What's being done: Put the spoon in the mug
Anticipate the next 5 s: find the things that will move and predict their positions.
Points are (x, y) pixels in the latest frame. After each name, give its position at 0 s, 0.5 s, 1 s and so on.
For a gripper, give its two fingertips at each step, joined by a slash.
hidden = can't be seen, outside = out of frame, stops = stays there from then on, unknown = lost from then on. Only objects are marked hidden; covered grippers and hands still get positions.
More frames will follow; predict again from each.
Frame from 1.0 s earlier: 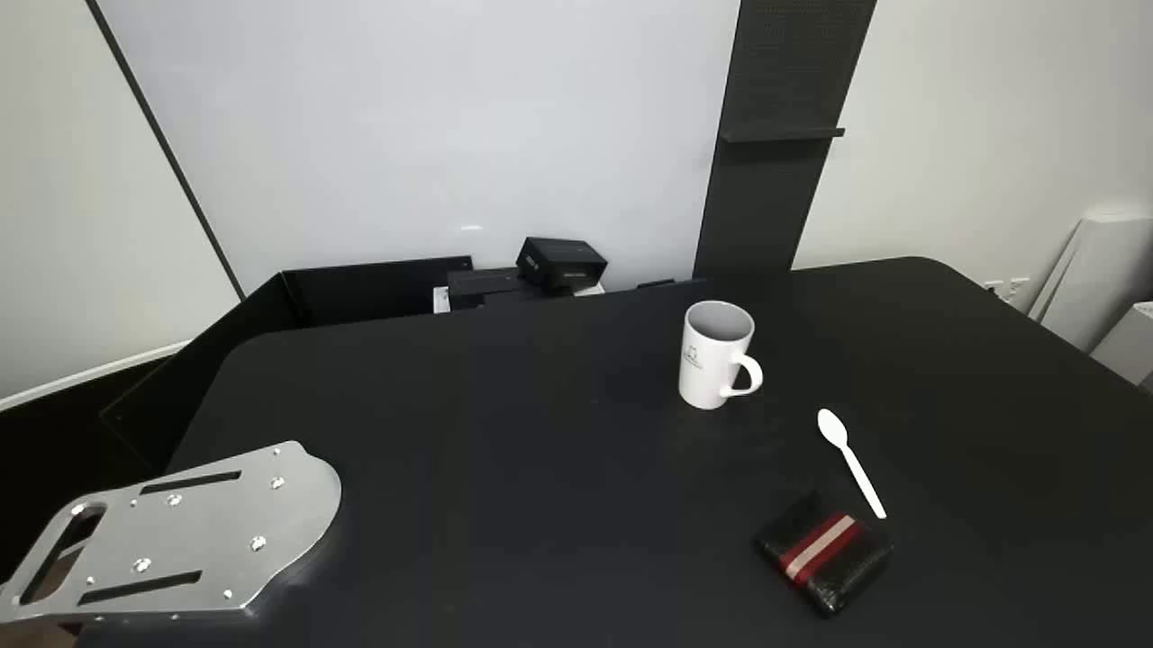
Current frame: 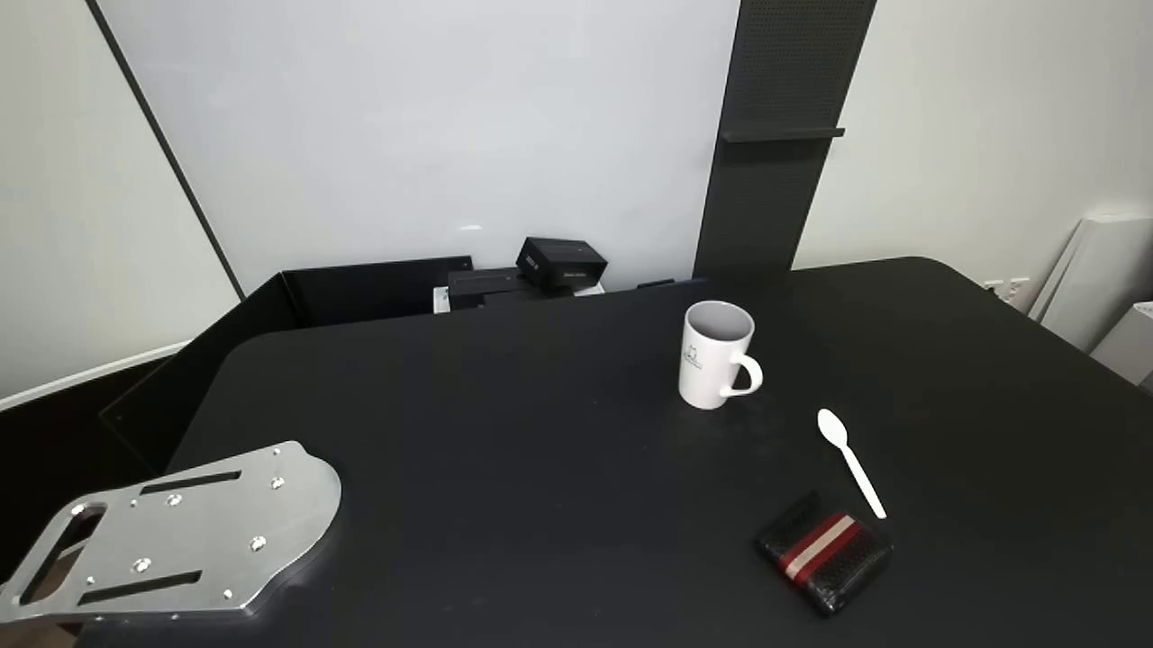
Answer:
gripper: outside outside (1038, 237)/(961, 236) (948, 262)/(879, 270) (929, 297)/(860, 304) (930, 302)/(861, 309) (926, 340)/(856, 345) (913, 395)/(844, 401) (876, 416)/(810, 423) (873, 428)/(808, 434) (877, 444)/(824, 447)

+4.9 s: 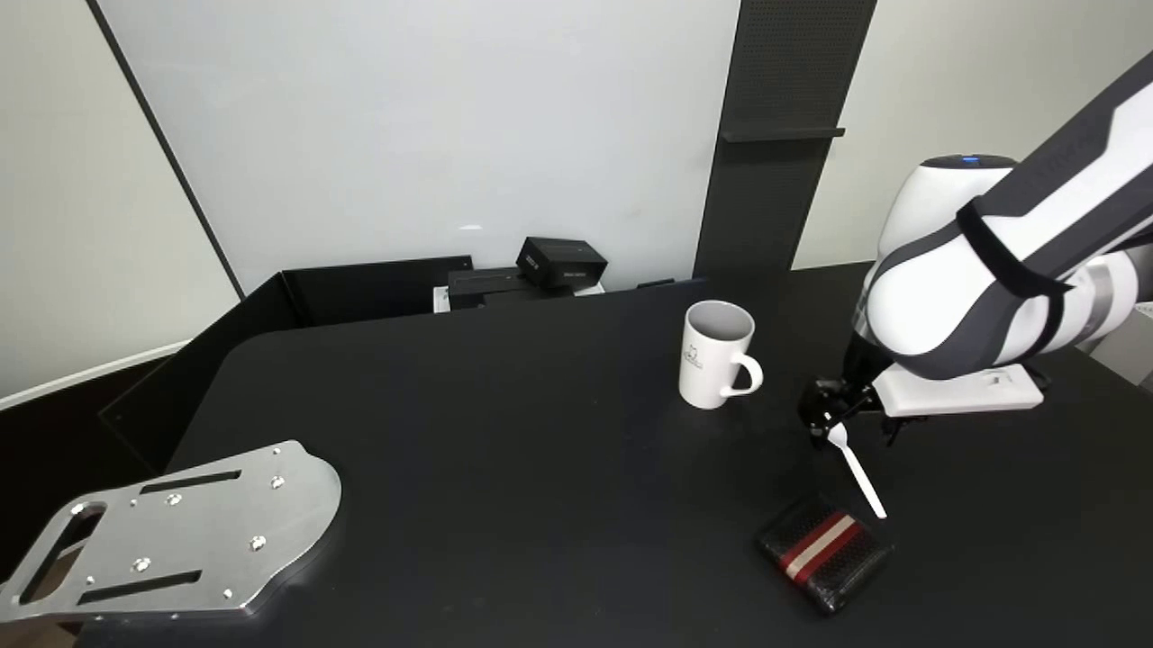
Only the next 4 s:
white plastic spoon: (848, 457) (857, 459) (855, 416) (852, 370) (813, 327) (771, 284) (735, 250) (732, 276) (730, 302)
gripper: (880, 440)/(818, 443) (863, 443)/(834, 445) (871, 430)/(851, 430) (857, 359)/(838, 359) (795, 283)/(777, 281) (751, 218)/(733, 214) (743, 230)/(725, 227) (737, 254)/(719, 252) (734, 277)/(717, 276)

